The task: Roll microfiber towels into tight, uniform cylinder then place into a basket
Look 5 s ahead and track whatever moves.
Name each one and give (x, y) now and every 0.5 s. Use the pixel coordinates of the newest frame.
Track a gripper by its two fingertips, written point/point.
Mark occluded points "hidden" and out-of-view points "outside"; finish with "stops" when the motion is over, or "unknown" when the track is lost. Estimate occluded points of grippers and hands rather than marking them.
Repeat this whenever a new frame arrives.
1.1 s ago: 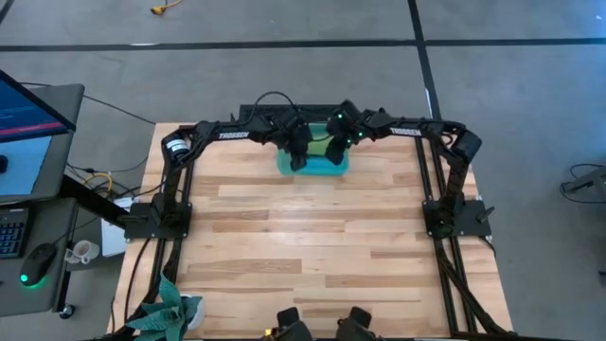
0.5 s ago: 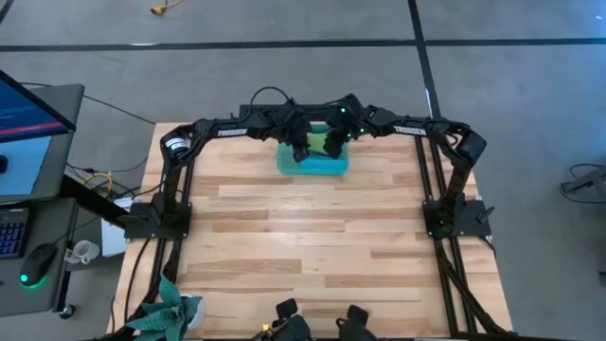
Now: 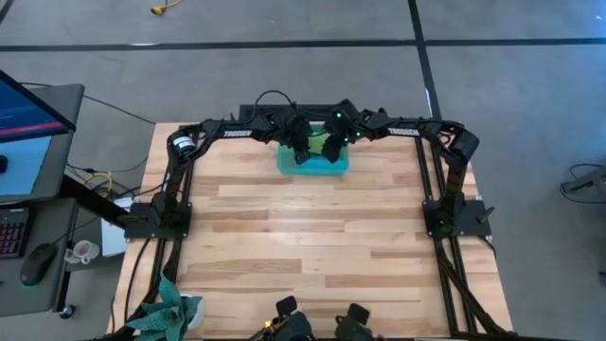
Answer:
robot's left gripper: (306, 140)/(309, 147) (306, 136)/(310, 142) (304, 136)/(308, 142) (305, 132)/(309, 137) (308, 143)/(311, 150) (301, 167)/(303, 175) (268, 185)/(269, 194) (247, 191)/(247, 200) (235, 196)/(233, 207) (235, 197)/(234, 207) (238, 196)/(238, 206)
robot's right gripper: (322, 147)/(325, 143) (330, 147)/(333, 143) (331, 142)/(334, 138) (333, 135)/(337, 131) (348, 141)/(351, 136) (356, 158)/(358, 151) (368, 152)/(371, 145) (368, 154)/(370, 147) (370, 165)/(372, 159) (380, 168)/(382, 162) (376, 173)/(379, 167)

